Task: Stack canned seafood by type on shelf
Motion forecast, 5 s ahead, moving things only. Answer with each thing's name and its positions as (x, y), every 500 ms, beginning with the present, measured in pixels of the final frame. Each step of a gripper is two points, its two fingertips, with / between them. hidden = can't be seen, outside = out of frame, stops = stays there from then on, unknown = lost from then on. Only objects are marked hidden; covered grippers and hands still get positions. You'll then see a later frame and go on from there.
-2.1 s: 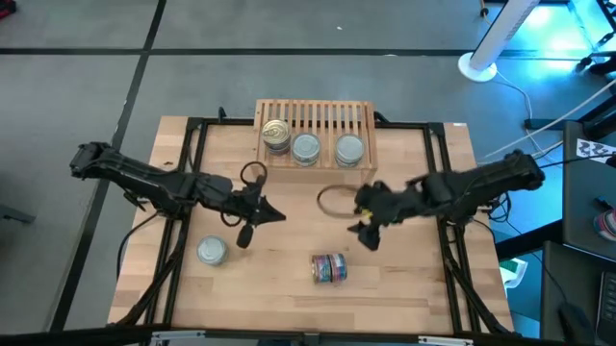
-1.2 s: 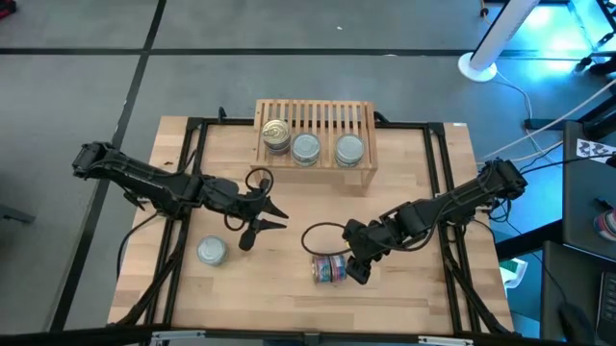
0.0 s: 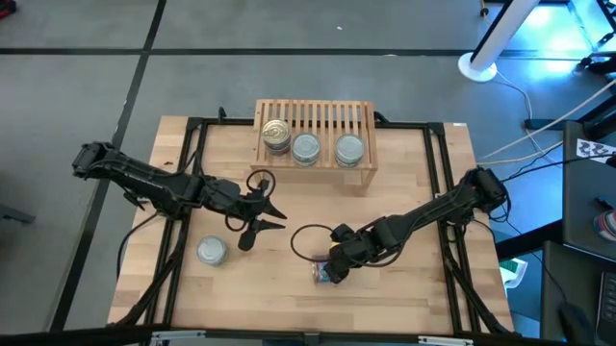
pink and teal seafood can: (338, 267) (338, 267) (338, 267) (338, 268) (338, 268) (338, 269) (338, 268) (338, 269) (340, 261) (342, 249) (341, 231)
robot's right gripper: (334, 270)/(347, 260) (333, 271)/(346, 261) (332, 271)/(346, 261) (334, 268)/(348, 260) (332, 268)/(348, 261) (331, 271)/(346, 264) (332, 270)/(347, 264) (331, 269)/(345, 263) (332, 268)/(344, 262) (339, 253)/(350, 247) (340, 233)/(350, 229)

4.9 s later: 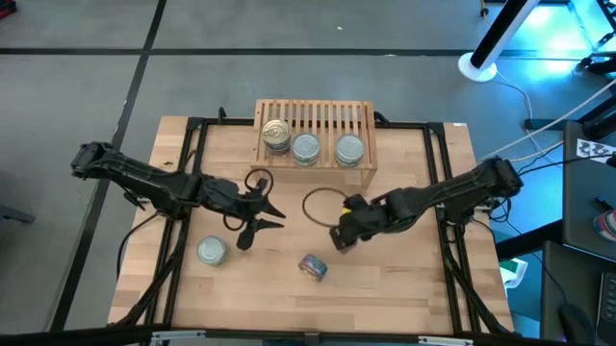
pink and teal seafood can: (345, 238) (325, 201) (302, 150) (281, 133) (276, 132) (276, 130) (278, 127) stops
robot's left gripper: (286, 218)/(284, 226) (278, 199)/(277, 208) (273, 171)/(274, 180) (270, 149)/(273, 158) (266, 124)/(270, 132) (268, 116)/(273, 123) (272, 118)/(277, 124) stops
robot's right gripper: (340, 239)/(351, 234) (330, 203)/(337, 200) (311, 146)/(315, 144) (290, 131)/(292, 132) (285, 126)/(288, 128) stops

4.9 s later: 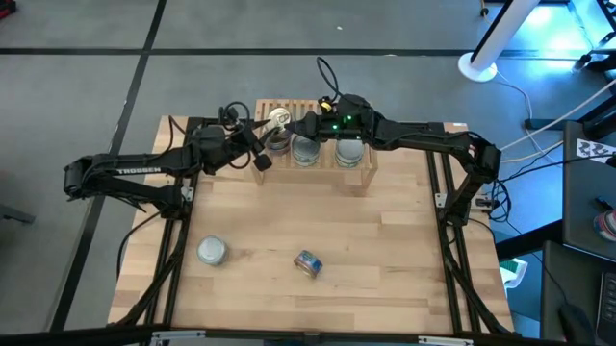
robot's left gripper: (272, 121)/(276, 128) (265, 117)/(270, 124) (264, 117)/(268, 124) (270, 122)/(274, 130) (277, 103)/(282, 111) (286, 91)/(289, 98) (299, 98)/(300, 104) (296, 107)/(296, 113) (294, 109)/(295, 114) (292, 108)/(292, 114) (288, 106)/(289, 112)

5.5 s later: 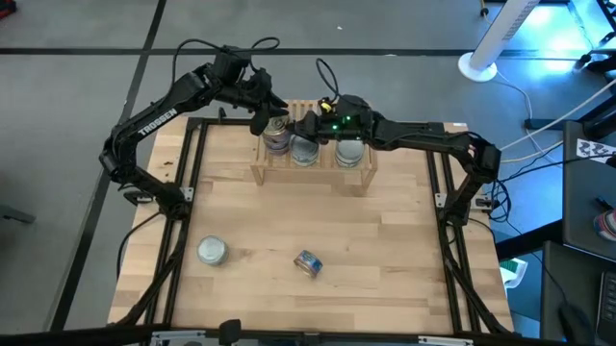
robot's left gripper: (287, 108)/(288, 114) (290, 103)/(290, 109) (297, 104)/(298, 111) (298, 109)/(299, 116) (294, 114)/(295, 121) (291, 114)/(292, 121) (273, 109)/(274, 116) (247, 138)/(247, 146) (250, 169)/(248, 177) (263, 184)/(260, 191) (269, 187)/(267, 194)
robot's right gripper: (286, 126)/(292, 131) (287, 128)/(294, 133) (286, 128)/(294, 133) (286, 129)/(293, 134) (286, 129)/(293, 134) (286, 128)/(293, 133) (294, 121)/(299, 122) (303, 166)/(304, 158) (317, 233)/(322, 216) (313, 268)/(321, 251) (312, 271)/(321, 255)

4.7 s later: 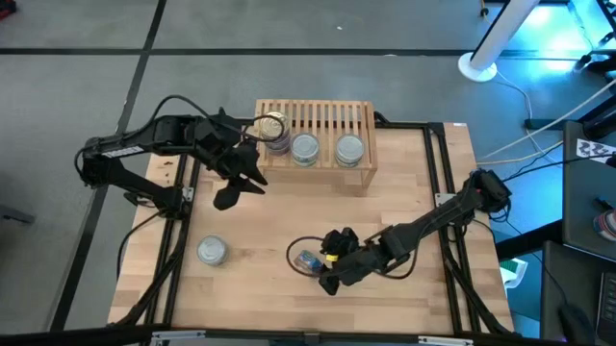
blue and pink seafood can: (308, 263) (308, 263) (308, 263) (307, 263) (306, 261) (300, 250) (284, 205) (277, 128) (273, 122) stops
robot's left gripper: (266, 185)/(264, 193) (269, 187)/(267, 194) (269, 187)/(267, 194) (269, 187)/(267, 194) (269, 187)/(267, 194) (269, 186)/(266, 193) (267, 157)/(266, 166) (260, 104)/(264, 113) (270, 88)/(274, 96) (273, 86)/(277, 93) (285, 92)/(287, 100)
robot's right gripper: (312, 269)/(321, 253) (312, 271)/(321, 255) (308, 273)/(317, 257) (307, 270)/(316, 255) (308, 269)/(316, 256) (301, 262)/(307, 253) (286, 209)/(291, 201) (280, 131)/(284, 129) (275, 126)/(280, 126) (271, 118)/(275, 118) (274, 120)/(279, 121)

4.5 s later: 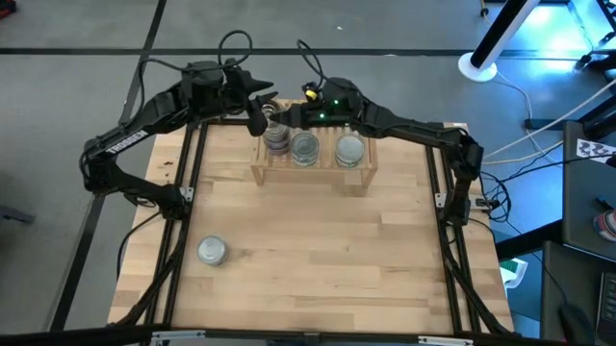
robot's left gripper: (273, 86)/(277, 93) (285, 92)/(287, 100) (285, 93)/(287, 100) (282, 96)/(285, 103) (282, 95)/(285, 103) (282, 95)/(285, 103) (281, 98)/(283, 105) (282, 97)/(284, 105) (281, 98)/(283, 106) (276, 95)/(278, 103) (232, 118)/(235, 125)
robot's right gripper: (271, 118)/(275, 118) (274, 120)/(279, 121) (274, 120)/(280, 121) (273, 121)/(279, 123) (274, 121)/(280, 122) (274, 120)/(280, 122) (273, 119)/(282, 120) (274, 113)/(284, 115) (274, 114)/(285, 112) (278, 108)/(289, 104) (299, 106)/(309, 97)

